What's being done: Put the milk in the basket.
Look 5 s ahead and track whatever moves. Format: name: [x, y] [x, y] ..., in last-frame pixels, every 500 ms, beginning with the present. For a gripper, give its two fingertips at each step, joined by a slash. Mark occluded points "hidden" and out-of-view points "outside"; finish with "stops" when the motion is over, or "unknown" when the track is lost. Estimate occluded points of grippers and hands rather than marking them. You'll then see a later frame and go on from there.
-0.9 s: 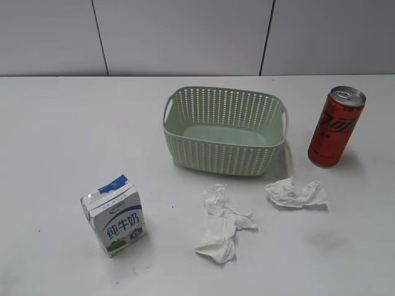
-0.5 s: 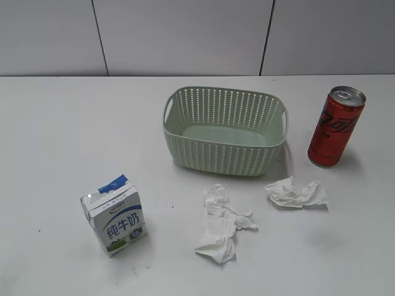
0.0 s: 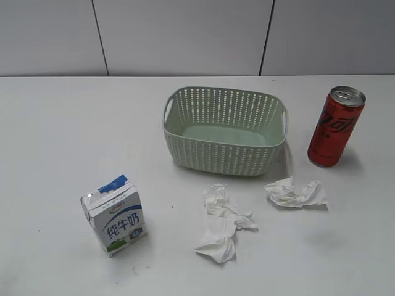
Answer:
white and blue milk carton: [114, 216] [114, 216] [114, 216] [114, 216] [114, 216] [139, 117] [166, 74] [196, 114] [209, 126] stops
robot's left gripper: outside outside [35, 174]/[63, 210] [94, 183]/[119, 213] [106, 205]/[120, 223] [111, 142]/[121, 155] [169, 52]/[181, 63] [196, 111]/[205, 120] [193, 90]/[215, 110] [90, 27]/[119, 40] outside/[12, 68]

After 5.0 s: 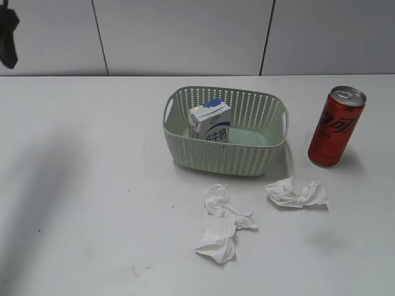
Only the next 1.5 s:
robot's left gripper: outside/[12, 68] outside outside outside

